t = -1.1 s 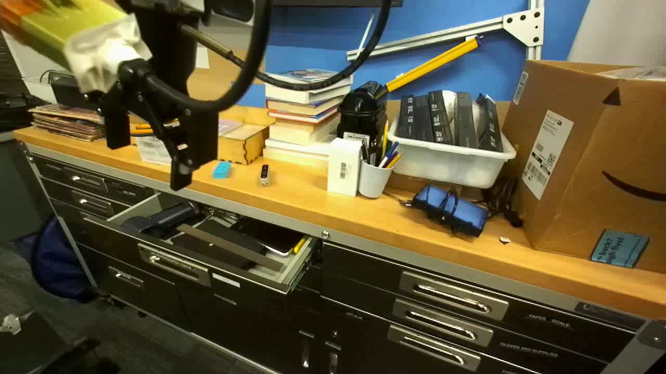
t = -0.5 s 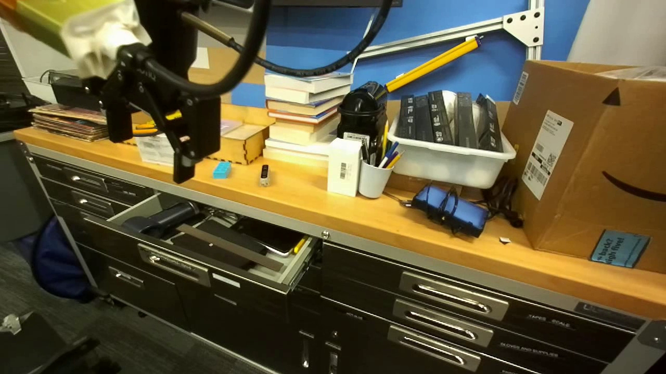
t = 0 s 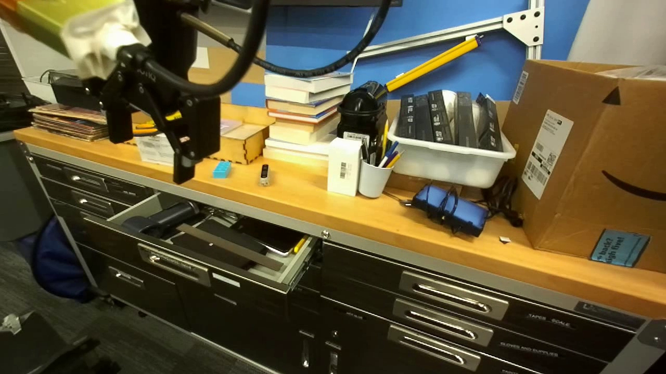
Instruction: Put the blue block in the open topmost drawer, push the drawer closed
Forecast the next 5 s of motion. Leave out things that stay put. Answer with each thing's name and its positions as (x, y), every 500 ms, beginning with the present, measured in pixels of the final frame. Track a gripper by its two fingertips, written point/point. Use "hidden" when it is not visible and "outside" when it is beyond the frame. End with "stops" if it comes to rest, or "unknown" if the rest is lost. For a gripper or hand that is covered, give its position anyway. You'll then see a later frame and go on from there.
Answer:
blue block: (223, 169) (223, 169) (223, 169) (223, 169) (223, 169) (226, 167) (230, 166) (230, 166) (226, 175) (216, 196) (206, 218)
gripper: (183, 181)/(126, 145) (208, 141)/(159, 134) (219, 144)/(181, 146) (225, 160)/(192, 161) (223, 169)/(192, 171) (226, 167)/(197, 171) (238, 163)/(210, 166) (246, 163)/(220, 166) (235, 171)/(222, 174) (230, 181)/(217, 184) (215, 222)/(200, 223)

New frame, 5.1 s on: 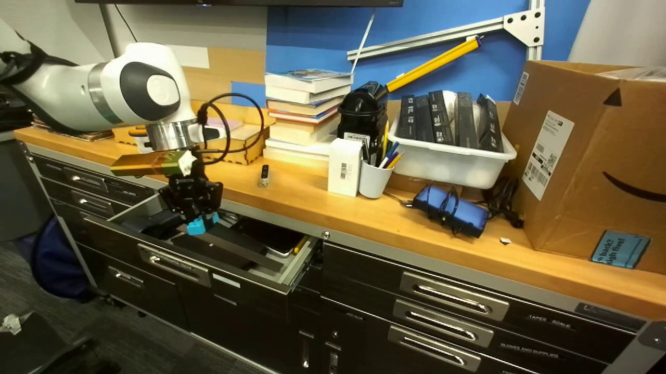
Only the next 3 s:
blue block: (203, 223) (199, 239) (202, 244) hidden hidden hidden hidden
black drawer with metal handle: (202, 247) (202, 247) (202, 247) (202, 247) (205, 245) (220, 239) (234, 231)
gripper: (210, 228)/(196, 228) (205, 233)/(187, 233) (213, 236)/(180, 233) (203, 276)/(171, 269) (211, 288)/(187, 279) (225, 258)/(203, 252) (240, 230)/(220, 228)

